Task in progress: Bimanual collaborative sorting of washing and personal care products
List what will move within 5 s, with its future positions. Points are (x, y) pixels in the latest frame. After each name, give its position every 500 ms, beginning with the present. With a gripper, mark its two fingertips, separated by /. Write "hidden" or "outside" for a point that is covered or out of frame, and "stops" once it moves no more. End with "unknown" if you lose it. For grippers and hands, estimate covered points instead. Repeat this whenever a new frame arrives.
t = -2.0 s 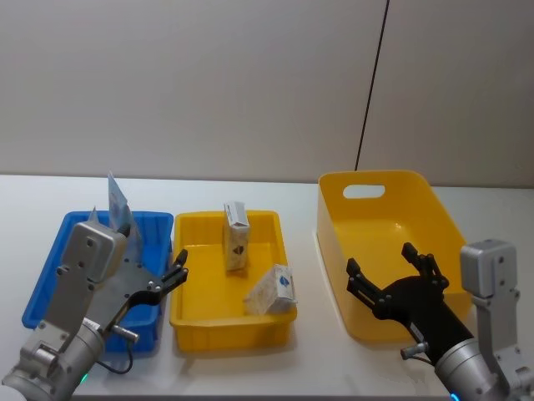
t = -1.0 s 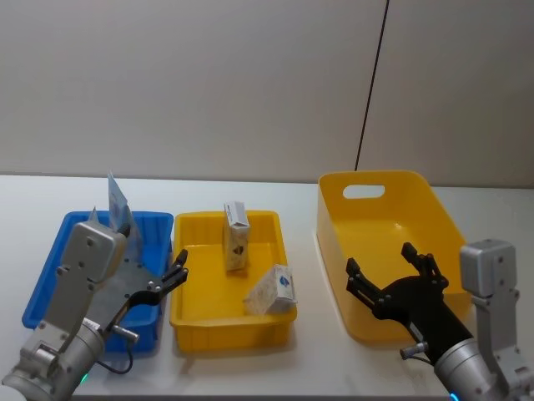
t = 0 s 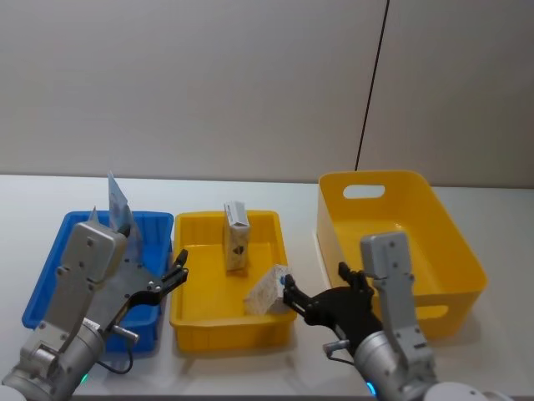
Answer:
white carton with blue logo: (270, 292) (270, 292) (270, 292) (270, 292) (262, 289) (256, 284) (258, 278) (258, 256) (270, 216) (325, 194) (375, 203)
shallow yellow tray: (232, 280) (232, 280) (232, 280) (232, 280) (223, 276) (217, 273) stops
robot's right gripper: (286, 278)/(338, 265) (263, 290)/(314, 279) (254, 289)/(303, 282) (246, 288)/(294, 282) (234, 289)/(281, 282) (239, 287)/(269, 280) (250, 281)/(267, 276) (248, 261)/(265, 256) (260, 218)/(276, 213) (315, 185)/(331, 181) (376, 189)/(389, 187)

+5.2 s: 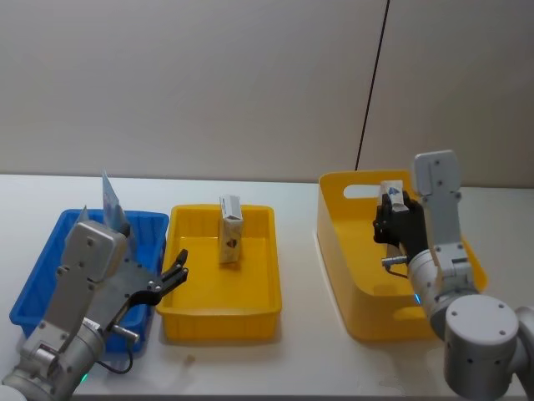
white carton with blue logo: (392, 214) (375, 243) (362, 267) stops
robot's left gripper: (129, 227)/(183, 254) (129, 227)/(183, 254) (129, 227)/(183, 254) (129, 227)/(183, 254) (103, 226)/(158, 249) (72, 214)/(128, 230) (65, 213)/(120, 226) (64, 220)/(119, 232) (63, 229)/(117, 240) (70, 233)/(123, 243) (87, 235)/(127, 243)
robot's right gripper: (387, 196)/(399, 194) (386, 208)/(423, 202) (374, 208)/(428, 197) (356, 199)/(410, 185) (349, 196)/(404, 181) stops

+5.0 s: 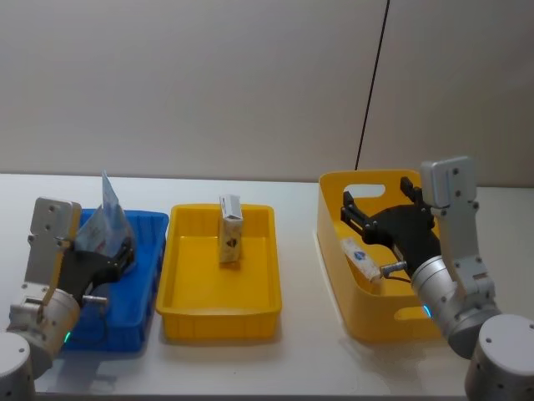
light blue refill pouch: (93, 265) (102, 264) (102, 265) (102, 256) (115, 231) (136, 206) (181, 191) (225, 182) (243, 179) (248, 178) (249, 178)
robot's left gripper: (87, 235)/(127, 243) (99, 242)/(115, 245) (97, 247)/(108, 249) (95, 234)/(107, 236) (102, 202)/(114, 205) (130, 182)/(142, 186) (181, 167)/(192, 172) (229, 159)/(239, 165) (243, 157)/(253, 163) (248, 156)/(258, 162) (249, 156)/(259, 162)
robot's right gripper: (346, 195)/(401, 179) (346, 195)/(401, 179) (346, 195)/(401, 180) (346, 195)/(401, 179) (346, 195)/(401, 179) (346, 195)/(401, 179) (346, 195)/(401, 179) (342, 197)/(396, 181) (316, 212)/(368, 190) (278, 233)/(326, 203) (254, 238)/(299, 205)

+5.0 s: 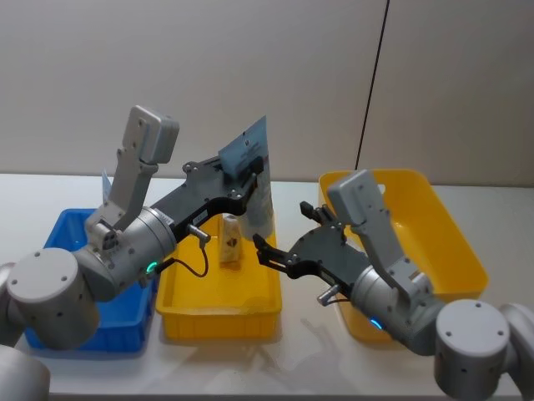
light blue refill pouch: (249, 178) (249, 178) (249, 178) (251, 177) (258, 173) (297, 166) (341, 170) (368, 196) (396, 222) (413, 245) (386, 254)
robot's left gripper: (249, 156)/(259, 162) (250, 156)/(259, 162) (250, 156)/(259, 162) (248, 154)/(262, 162) (238, 147)/(275, 168) (233, 145)/(279, 172) stops
robot's right gripper: (254, 238)/(299, 205) (234, 236)/(277, 202) (223, 227)/(264, 196) (225, 217)/(252, 197) (229, 208)/(257, 190) (264, 194)/(294, 180) (316, 194)/(348, 186) (374, 207)/(406, 202) (390, 216)/(422, 210) (382, 220)/(431, 210) (387, 209)/(437, 199)

